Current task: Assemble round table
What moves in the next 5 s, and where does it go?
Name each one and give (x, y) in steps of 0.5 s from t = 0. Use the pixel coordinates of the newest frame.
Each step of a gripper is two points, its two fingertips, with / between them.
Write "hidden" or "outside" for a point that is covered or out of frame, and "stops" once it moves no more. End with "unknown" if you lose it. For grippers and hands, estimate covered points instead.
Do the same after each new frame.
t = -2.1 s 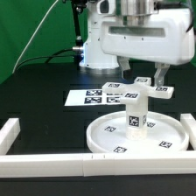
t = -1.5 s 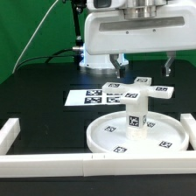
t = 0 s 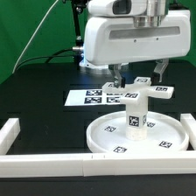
gripper: (124, 88)/(153, 83) (121, 92)/(150, 88) (125, 91)/(145, 88) (126, 90)/(149, 90) (128, 88)/(148, 92) (129, 87)/(144, 92) (137, 86)/(139, 93) (141, 85)/(136, 92) (142, 84)/(135, 92) (138, 73)/(144, 83) (131, 74)/(151, 82)

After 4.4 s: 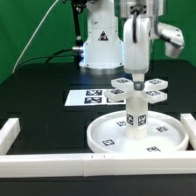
gripper: (141, 76)/(141, 87) (133, 74)/(150, 82) (126, 76)/(159, 79) (122, 79)/(157, 80) (115, 87)/(150, 89) (124, 84)/(160, 85) (122, 86)/(157, 88) (121, 87)/(156, 89) (121, 90)/(156, 92) (126, 90)/(149, 92) (129, 88)/(147, 94)

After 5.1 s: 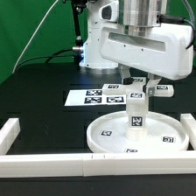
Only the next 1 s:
gripper: (129, 88)/(146, 94) (129, 82)/(150, 89) (130, 69)/(153, 75)

